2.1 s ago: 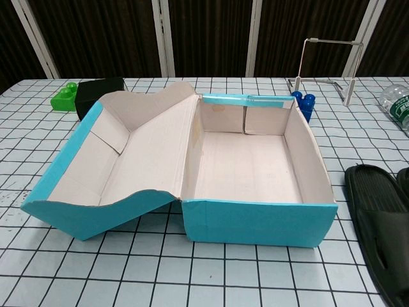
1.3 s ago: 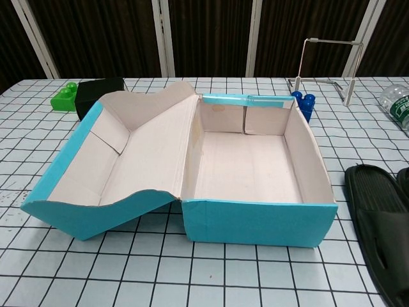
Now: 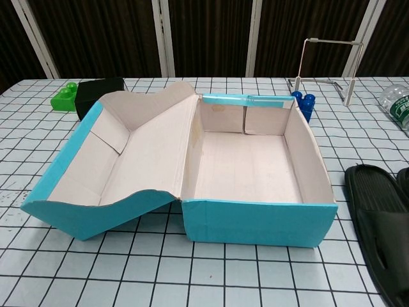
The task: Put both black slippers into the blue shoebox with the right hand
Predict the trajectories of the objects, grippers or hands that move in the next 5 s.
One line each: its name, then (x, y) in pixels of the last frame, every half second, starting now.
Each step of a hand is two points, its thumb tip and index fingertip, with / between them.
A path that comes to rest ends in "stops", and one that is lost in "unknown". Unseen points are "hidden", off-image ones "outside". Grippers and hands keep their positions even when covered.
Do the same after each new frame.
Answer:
black slipper: (389, 237) (389, 237) (389, 237) (389, 237) (389, 237) (387, 238) (386, 233) (395, 194) (398, 131) (356, 99) (311, 71)
robot hand with orange thumb: outside outside outside (408, 262)/(385, 207) (408, 262)/(384, 213) (408, 262)/(383, 216) (408, 256)/(386, 211) (408, 233)/(400, 191) outside outside (325, 36)/(311, 42)

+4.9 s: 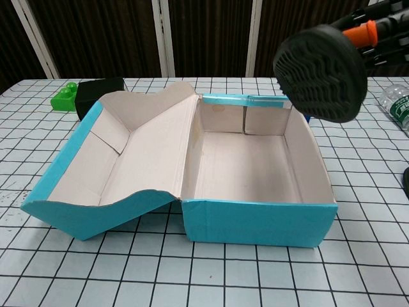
blue shoebox: (189, 165) (189, 165) (189, 165) (192, 159) (193, 161) (193, 161) (193, 161) (195, 158) (198, 155) stops
black slipper: (318, 74) (280, 59) (258, 70) (253, 88) (242, 100) (235, 104) (237, 116) (238, 132) (238, 141) (241, 145) (243, 147)
robot hand with orange thumb: (331, 40)/(316, 44) (302, 19)/(291, 35) (268, 42)/(267, 51) (255, 66)/(257, 67) (244, 75)/(246, 77) (235, 82)/(238, 81) (235, 96)/(238, 90) (237, 119)/(244, 107) (240, 142)/(250, 120) (243, 158)/(254, 127) (245, 170)/(256, 132)

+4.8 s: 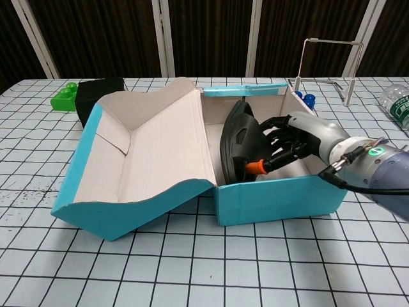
blue shoebox: (199, 157) (199, 157) (198, 158) (193, 163) stops
black slipper: (243, 146) (244, 147) (245, 147) (243, 149) (243, 149) (245, 146) (243, 153) (240, 155) stops
robot hand with orange thumb: (245, 168)/(256, 131) (245, 172)/(257, 133) (245, 176)/(258, 135) (245, 179)/(256, 136) (246, 175)/(255, 133) (251, 165)/(256, 124) (254, 167)/(251, 122) (272, 140)/(267, 106) (344, 128)/(341, 119) (405, 222)/(404, 206) (370, 270)/(357, 254)

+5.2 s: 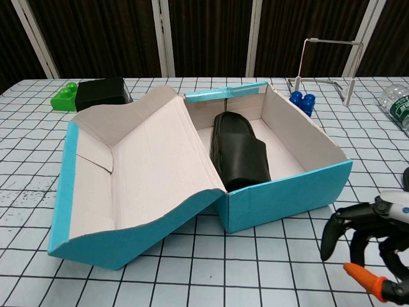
blue shoebox: (192, 166) (192, 166) (192, 166) (191, 163) (189, 159) (189, 159) (189, 159) (189, 159) (188, 155) (188, 150) (189, 145)
black slipper: (240, 155) (240, 155) (240, 155) (238, 152) (235, 147) (235, 147) (235, 147) (235, 147) (233, 146) (233, 145) (233, 140)
robot hand with orange thumb: (344, 266)/(324, 259) (310, 253)/(290, 247) (283, 242)/(262, 238) (266, 214)/(245, 214) (260, 215)/(237, 217) (247, 233)/(219, 232) (224, 243)/(187, 240) (213, 219)/(174, 216) (202, 198)/(162, 196) (178, 191)/(137, 187) (182, 171)/(148, 166)

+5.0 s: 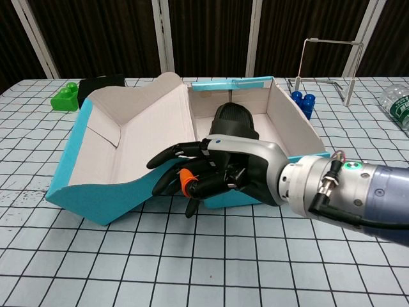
black slipper: hidden hidden (405, 184) (405, 184) (405, 184) (405, 184) (406, 184) (407, 184) hidden hidden (391, 141)
robot hand with orange thumb: (182, 171)/(148, 166) (213, 151)/(174, 147) (302, 156)/(265, 138) (386, 181)/(342, 141) (407, 196)/(394, 152) outside (408, 211)/(404, 169) outside outside outside outside

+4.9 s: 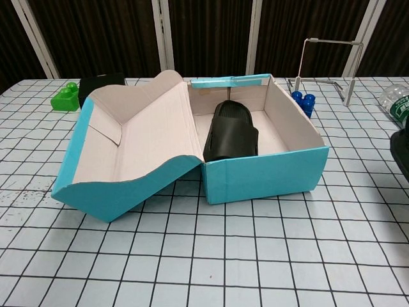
blue shoebox: (189, 142) (189, 142) (189, 142) (189, 142) (189, 142) (189, 142) (189, 143) (189, 147) (187, 154) (188, 158) (194, 153)
black slipper: (231, 137) (231, 137) (231, 137) (231, 137) (231, 137) (231, 137) (231, 137) (231, 140) (230, 145) (231, 147) (236, 143)
black slipper: (405, 150) (339, 103) (275, 71) (250, 71) (246, 78) (246, 80) (252, 98) (252, 113) (252, 126) (255, 134) (263, 133)
robot hand with orange thumb: outside (322, 40)/(297, 22) (288, 30)/(270, 10) (261, 36)/(248, 13) (252, 48)/(241, 23) (253, 53)/(243, 25) (259, 71)/(247, 45) (258, 91)/(245, 64) (255, 107)/(241, 82) (255, 115)/(242, 93) (264, 116)/(251, 97)

